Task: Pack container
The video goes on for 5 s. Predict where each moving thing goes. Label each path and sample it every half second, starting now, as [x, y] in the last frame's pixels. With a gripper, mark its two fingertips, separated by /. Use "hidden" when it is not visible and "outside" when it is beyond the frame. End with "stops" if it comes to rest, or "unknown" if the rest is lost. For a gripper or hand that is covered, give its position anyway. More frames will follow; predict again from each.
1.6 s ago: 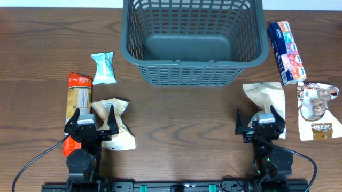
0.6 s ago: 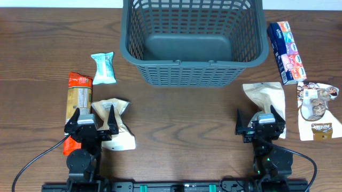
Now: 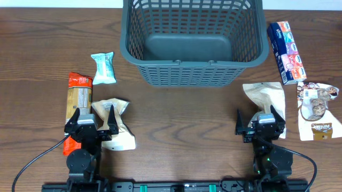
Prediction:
robot's right gripper: [239, 110]/[268, 106] [240, 110]/[268, 109] [252, 120]/[282, 122] [260, 118]/[293, 121] [258, 109]/[293, 106] [280, 101]/[314, 106] [276, 98]/[305, 99] [267, 101]/[292, 101] [263, 103]/[287, 102] [257, 102]/[281, 97] [255, 104]/[278, 101]

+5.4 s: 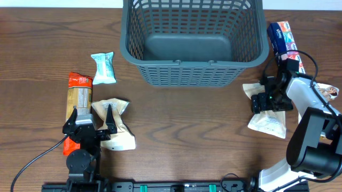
beige paper pouch: [267, 109] [267, 110] [268, 107] [277, 88] [284, 66] [253, 54] [222, 42] [196, 35] [191, 44] [188, 57] [188, 57]
robot's right gripper: [254, 111]/[275, 109] [261, 111]/[268, 110] [264, 109]/[266, 109] [278, 85]/[280, 85] [301, 62]/[303, 62] [291, 35]/[293, 35] [222, 24]/[224, 22] [198, 38]/[199, 36] [196, 50]/[196, 49] [195, 55]/[198, 47] [198, 25]/[205, 16]

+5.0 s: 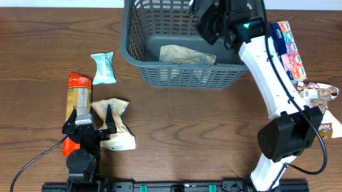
robot's right gripper: [198, 25]/[205, 16] [253, 3]/outside [307, 37]/[323, 38] [308, 47]/[325, 47] [310, 44]/[325, 44] [309, 34]/[325, 33] [294, 42]/[309, 41] [283, 46]/[307, 44] [280, 46]/[303, 44] [272, 58]/[293, 58] [276, 56]/[284, 56]

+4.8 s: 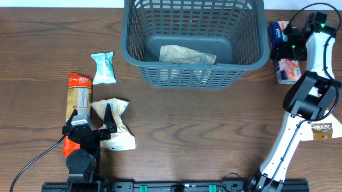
Kleenex tissue multipack: [284, 53] [285, 49] [284, 49] [287, 46] [289, 32] [292, 17] [265, 15] [231, 16] [211, 21] [202, 28] [199, 36]
robot's right gripper: [273, 57]/[288, 57] [278, 55]/[281, 55] [277, 54]/[282, 55] [279, 52]/[283, 52] [295, 31]/[301, 31] [298, 4]/[305, 2] [253, 4]/outside [218, 17]/[221, 10] [208, 28]/[210, 22] [203, 38]/[209, 22] [203, 38]/[209, 21]

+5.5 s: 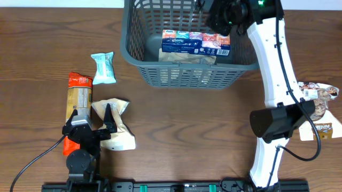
printed dried mushroom pouch: [318, 111] [318, 111] [318, 111] [318, 111] [318, 111] [318, 111] [318, 111] [318, 111] [318, 111] [312, 109] [309, 106]
robot's right gripper: [208, 21]/[211, 15] outside [323, 26]/outside outside [317, 72]/outside [308, 82]/[335, 85] [323, 94]/outside [315, 103]/[341, 106] [306, 107]/[331, 110] [300, 111]/[322, 114] [302, 107]/[313, 108]

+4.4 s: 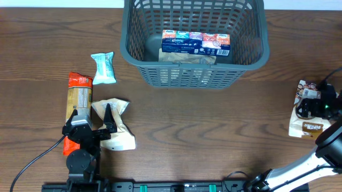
printed dried mushroom pouch: [313, 110] [309, 107] [306, 104] [307, 88] [304, 45] [276, 22] [228, 28] [203, 35] [198, 37] [200, 46] [203, 49]
robot's right gripper: [299, 111]/[323, 114] [301, 108]/[316, 110] [304, 104]/[309, 105] [304, 91]/[308, 92] [313, 33]/[318, 32] [287, 0]/outside [222, 23]/[225, 18] [208, 42]/[210, 37] [202, 48]/[203, 45] [201, 58]/[204, 51] [203, 56]/[207, 45]

